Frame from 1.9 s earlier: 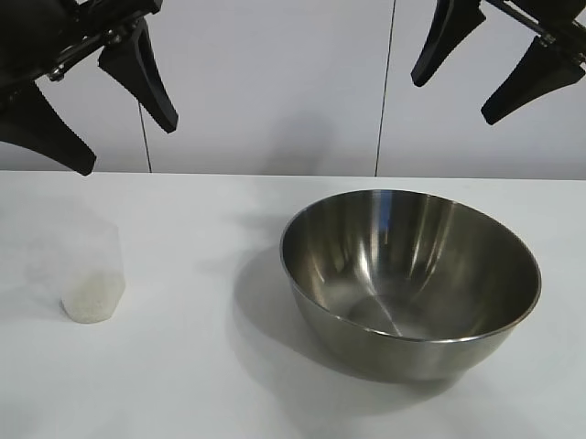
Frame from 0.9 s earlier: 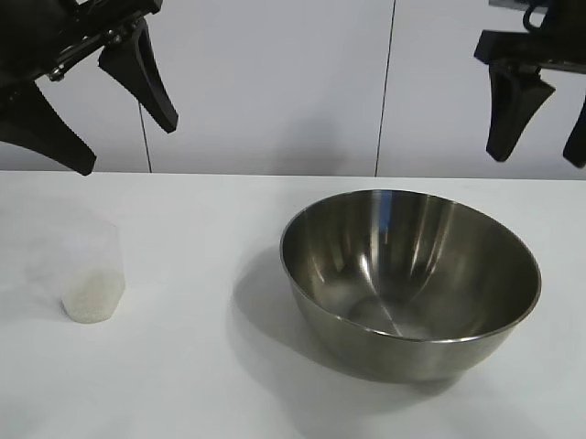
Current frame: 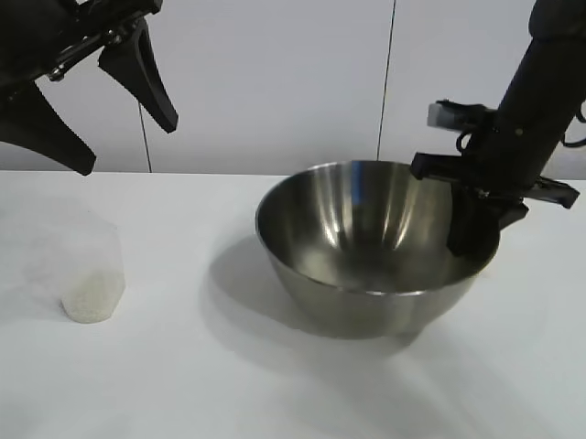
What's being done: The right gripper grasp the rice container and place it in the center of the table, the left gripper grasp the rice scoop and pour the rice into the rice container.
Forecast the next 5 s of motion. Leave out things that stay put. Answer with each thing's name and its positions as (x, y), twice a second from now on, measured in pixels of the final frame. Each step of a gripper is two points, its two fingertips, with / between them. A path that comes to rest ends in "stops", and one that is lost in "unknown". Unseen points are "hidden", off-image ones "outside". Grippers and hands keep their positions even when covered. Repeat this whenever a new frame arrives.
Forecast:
stainless steel bowl: (377, 247) (316, 222) (252, 269) (242, 277) stops
left gripper: (89, 171)/(171, 129) (89, 171)/(171, 129) (89, 171)/(171, 129) (89, 171)/(171, 129) (89, 171)/(171, 129) (92, 161)/(173, 118) (100, 135)/(177, 94) (77, 130)/(153, 105) (41, 93)/(114, 87) (0, 155)/(55, 146) (0, 270)/(37, 253)
right gripper: (458, 251)/(476, 252) (401, 229)/(417, 231) (341, 270)/(356, 270) (347, 208)/(397, 216) (395, 104)/(457, 120) (406, 88)/(469, 105) (406, 99)/(470, 116) (404, 136)/(468, 151) (405, 145)/(468, 159) stops

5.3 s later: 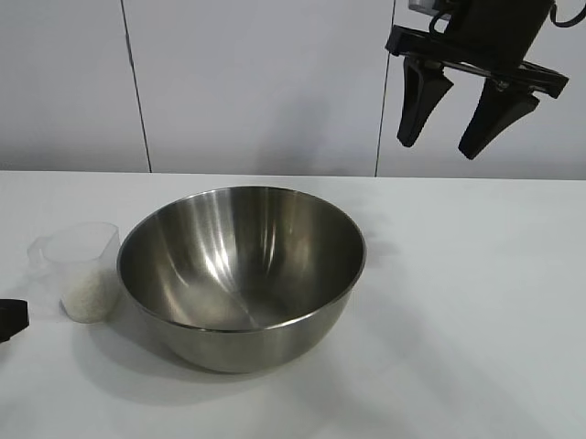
clear plastic rice scoop: (82, 270) (82, 270) (82, 270) (82, 270) (82, 270) (82, 270) (82, 270) (82, 270) (89, 270) (98, 271) (95, 271)
left gripper: (0, 334)/(27, 314) (0, 334)/(0, 311) (0, 333)/(0, 311) (0, 325)/(8, 304) (0, 310)/(20, 289) (15, 300)/(11, 278) (35, 292)/(4, 273) (42, 276)/(17, 264) (54, 271)/(39, 263) (68, 278)/(57, 269) (69, 267)/(60, 259)
right gripper: (405, 145)/(468, 157) (404, 144)/(467, 157) (403, 143)/(465, 156) (401, 141)/(463, 154) (400, 138)/(460, 151) (398, 137)/(458, 150) (397, 137)/(457, 150) stops

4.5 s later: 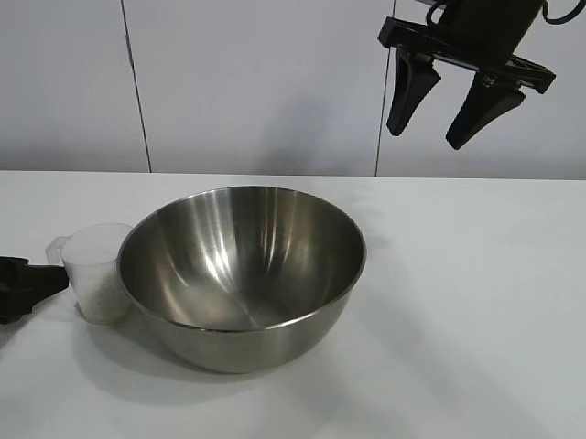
clear plastic rice scoop: (98, 272) (94, 271) (91, 271) (87, 263) (76, 218) (83, 159) (127, 139) (171, 119) (221, 141) (236, 181) (234, 181)
left gripper: (68, 278)/(57, 269) (69, 266)/(60, 258) (70, 254)/(64, 248) (61, 251)/(56, 243) (44, 211)/(40, 203) (51, 146)/(48, 137) (101, 121)/(98, 112) (151, 97)/(148, 87) (218, 112)/(216, 103) (247, 141)/(251, 131) (247, 140)/(251, 130)

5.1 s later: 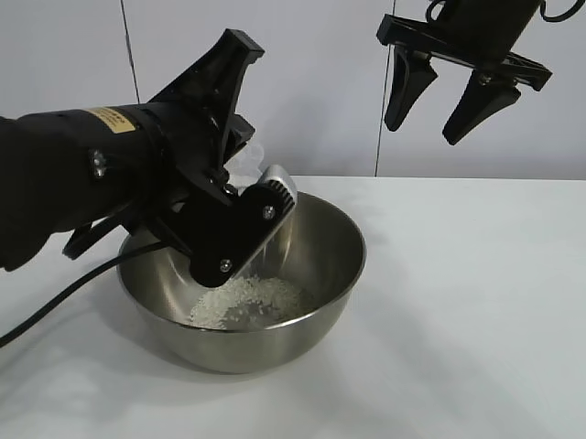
clear plastic rice scoop: (234, 181) (183, 133) (131, 84) (110, 66) (87, 93) (65, 120) (54, 233) (63, 277) stops
left gripper: (247, 140)/(251, 130) (201, 110)/(202, 101) (155, 81)/(153, 72) (133, 66)/(130, 57) (86, 87)/(83, 78) (39, 107)/(36, 98) (26, 238)/(16, 219) (35, 295)/(31, 268) outside outside outside
right gripper: (392, 130)/(451, 144) (392, 130)/(451, 144) (392, 130)/(451, 144) (389, 122)/(448, 136) (381, 89)/(437, 103) (374, 55)/(426, 70) (374, 75)/(428, 90) (385, 117)/(442, 131) (385, 125)/(444, 141) (376, 107)/(433, 126) (369, 74)/(422, 93)

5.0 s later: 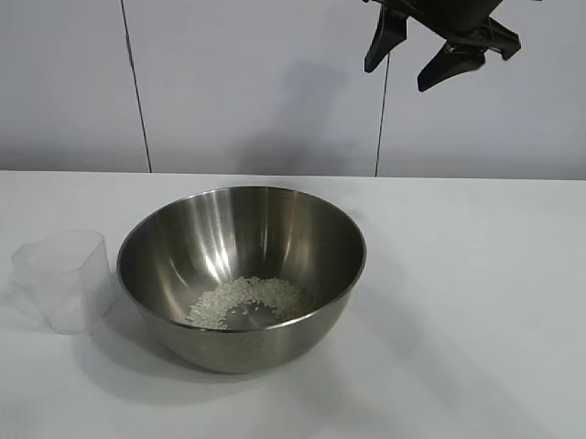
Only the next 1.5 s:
right gripper: (368, 71)/(421, 90) (368, 61)/(420, 80) (367, 51)/(419, 71) (367, 75)/(421, 95)

